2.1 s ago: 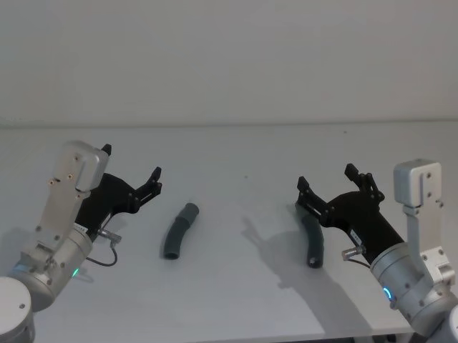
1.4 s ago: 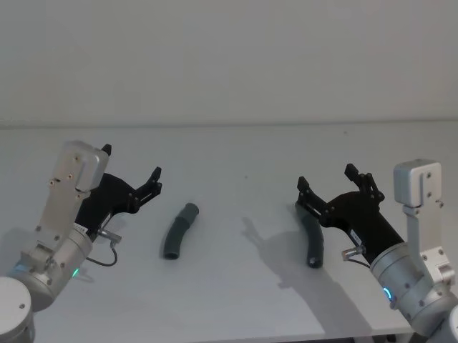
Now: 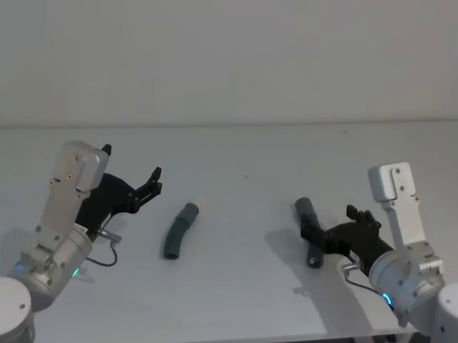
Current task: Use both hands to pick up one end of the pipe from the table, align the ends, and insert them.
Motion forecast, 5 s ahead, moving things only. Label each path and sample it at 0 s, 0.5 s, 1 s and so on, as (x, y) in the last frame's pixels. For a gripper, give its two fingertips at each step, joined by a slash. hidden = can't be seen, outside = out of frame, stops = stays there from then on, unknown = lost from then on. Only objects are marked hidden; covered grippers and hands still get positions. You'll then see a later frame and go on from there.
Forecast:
gray hose with open socket: (311, 232) (311, 232) (312, 232) (310, 229) (312, 222) (311, 208) (306, 194) (300, 200) (298, 214) (301, 225) (303, 227)
robot's right gripper: (304, 219)/(347, 207) (304, 237)/(346, 225) (301, 239)/(339, 227) (306, 239)/(324, 232) (314, 234)/(324, 230) (315, 212)/(325, 207) (309, 202)/(318, 196) (304, 209)/(310, 201) (304, 224)/(308, 213) (307, 232)/(309, 220) (309, 233)/(311, 221)

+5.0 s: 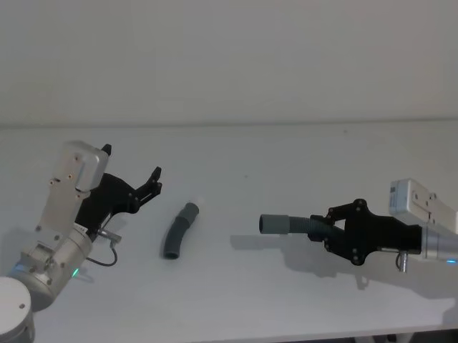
robot's left gripper: (111, 146)/(158, 170) (113, 143)/(160, 166) (144, 134)/(189, 160) (156, 159)/(199, 186) (159, 179)/(201, 207) (162, 194)/(204, 219) (159, 204)/(202, 225) (156, 205)/(200, 223) (160, 209)/(203, 224) (167, 210)/(199, 221) (173, 217)/(187, 222)

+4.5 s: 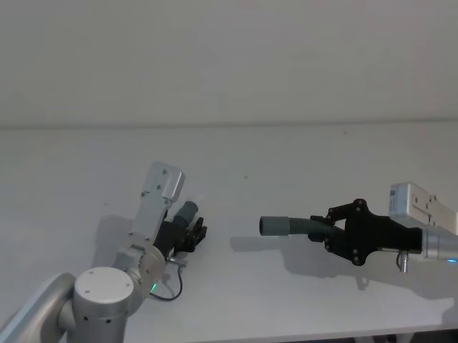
gray hose with white connector: (181, 225) (180, 224) (180, 224) (190, 192) (201, 166) (205, 153) (198, 161) (191, 184) (192, 196) (203, 205) (207, 212)
robot's left gripper: (167, 210)/(199, 221) (173, 217)/(187, 222) (175, 216)/(189, 220) (187, 182)/(200, 188) (198, 157)/(210, 166) (199, 147)/(208, 159) (193, 153)/(199, 167) (188, 177)/(189, 192) (190, 187)/(191, 202) (200, 197)/(201, 211) (206, 203)/(207, 218)

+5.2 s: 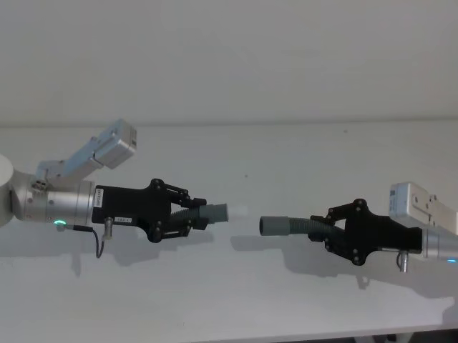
gray hose with white connector: (208, 214) (214, 219) (218, 223) (218, 224) (218, 224) (219, 224) (220, 223) (221, 224) (222, 225) (222, 227) (223, 229)
robot's left gripper: (206, 206)/(207, 221) (209, 212)/(210, 227) (217, 215)/(218, 229) (214, 215)/(215, 229) (215, 217)/(216, 231) (217, 213)/(219, 227) (219, 213)/(221, 227) (218, 215)/(219, 230) (218, 217)/(219, 231) (219, 219)/(220, 233) (220, 220)/(221, 234)

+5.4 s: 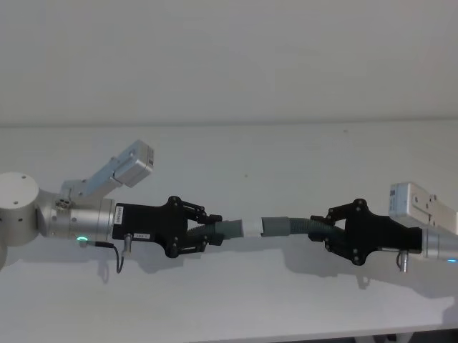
robot's left gripper: (222, 222)/(223, 236) (223, 223)/(224, 237) (220, 224)/(221, 238) (216, 225)/(218, 239) (218, 223)/(219, 237) (220, 219)/(221, 233) (223, 221)/(224, 235) (227, 225)/(227, 239) (229, 228)/(230, 242) (227, 228)/(228, 242) (223, 221)/(224, 235)

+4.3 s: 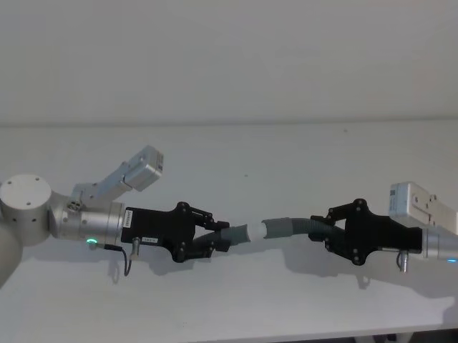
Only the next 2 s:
robot's left gripper: (229, 229)/(230, 243) (224, 224)/(225, 238) (225, 221)/(225, 235) (232, 224)/(232, 238) (232, 223)/(232, 237)

